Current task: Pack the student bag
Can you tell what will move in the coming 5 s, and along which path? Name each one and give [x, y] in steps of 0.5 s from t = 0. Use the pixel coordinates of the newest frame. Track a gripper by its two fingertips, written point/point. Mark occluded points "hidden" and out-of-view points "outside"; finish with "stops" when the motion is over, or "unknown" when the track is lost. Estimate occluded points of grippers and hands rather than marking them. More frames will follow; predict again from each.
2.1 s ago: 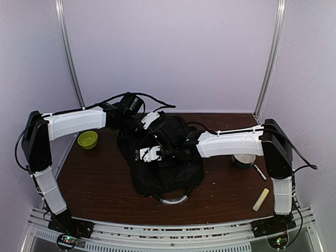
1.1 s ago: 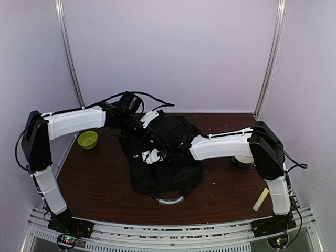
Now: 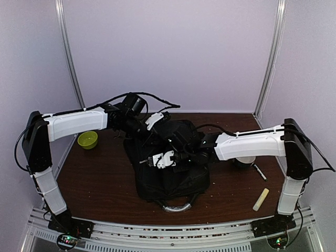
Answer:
white marker with blue cap: [259, 171] [259, 171] [259, 171] [259, 171] [259, 171] [261, 170] [266, 168] [267, 168] [267, 168] [268, 167] [258, 143]
robot's right gripper: [169, 164]/[168, 154] [183, 169]/[181, 159] [249, 147]/[252, 140] [266, 168]/[270, 165] [264, 175]/[268, 172] [265, 175]/[267, 174] [271, 175]/[273, 175] [271, 167]/[275, 165] [267, 169]/[271, 167] [269, 169]/[270, 168] [267, 144]/[268, 143]

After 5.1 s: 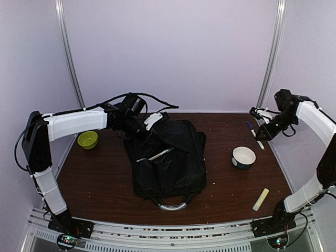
white marker with blue cap: [255, 135] [198, 154] [167, 165] hidden hidden hidden hidden hidden hidden [163, 154] [163, 154]
robot's right gripper: [256, 139]/[257, 138] [196, 153]/[196, 151] [166, 158]/[165, 156] [170, 157]/[169, 155] [169, 155]/[169, 153] [166, 150]/[165, 143] [169, 152]/[168, 144] [171, 155]/[170, 148] [173, 160]/[173, 150] [208, 174]/[207, 163] [261, 189]/[260, 179]

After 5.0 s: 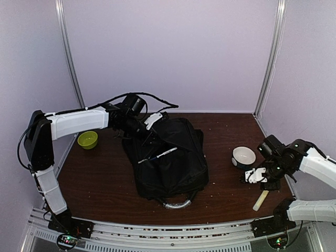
pale yellow highlighter: [261, 200] [261, 200] [256, 197] [248, 194] [236, 188] [236, 188] [236, 188] [229, 177] hidden hidden hidden
robot's right gripper: [261, 189]/[260, 179] [271, 196]/[268, 186] [267, 200]/[263, 191] [249, 196]/[247, 190] [228, 194]/[228, 186] [233, 193]/[233, 184] [235, 192]/[235, 185] [228, 181]/[229, 175] [190, 162]/[189, 156] [172, 177]/[168, 172] [169, 167]/[166, 163]

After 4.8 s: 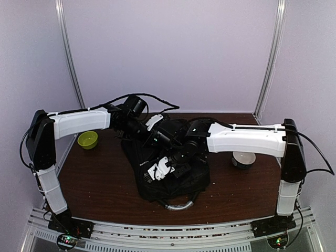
black backpack: [167, 161] [167, 161] [167, 161] [167, 160] [169, 160] [170, 162] [172, 164] stops
robot's left gripper: [164, 147]/[164, 147] [164, 147]/[164, 147] [164, 147]/[164, 147] [163, 142]/[163, 142] [166, 146]/[166, 146] [166, 147]/[166, 147] [170, 159]/[171, 161] [148, 155]/[154, 160] [138, 166]/[143, 169] [130, 168]/[137, 167] [134, 166]/[139, 164]
robot's right gripper: [169, 171]/[166, 166] [170, 162]/[167, 157] [170, 158]/[167, 153] [169, 154]/[166, 146] [174, 160]/[171, 150] [180, 171]/[178, 164] [203, 172]/[202, 163] [198, 168]/[198, 159] [191, 165]/[192, 157] [151, 173]/[151, 164] [148, 180]/[147, 170]

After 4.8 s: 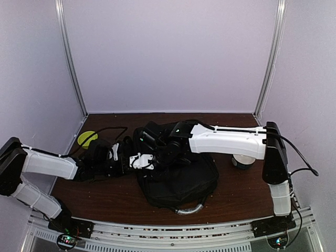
black backpack: [174, 164] [174, 164] [174, 164] [174, 164] [177, 163] [179, 162] [179, 161] [176, 160] [174, 158] [175, 156] [175, 155]
robot's left gripper: [133, 169]/[139, 167] [135, 167]/[140, 165] [137, 170]/[142, 167] [138, 169]/[141, 167] [142, 170]/[145, 167] [144, 168]/[148, 163] [147, 164]/[147, 164] [141, 164]/[141, 164] [140, 162]/[140, 162] [141, 159]/[141, 159] [141, 158]/[143, 157]
robot's right gripper: [149, 181]/[149, 171] [148, 182]/[148, 173] [148, 179]/[149, 173] [146, 173]/[146, 170] [148, 169]/[148, 168] [148, 165]/[149, 165] [158, 160]/[158, 160] [183, 151]/[183, 151] [196, 148]/[196, 148] [202, 146]/[202, 145] [207, 144]/[210, 143]

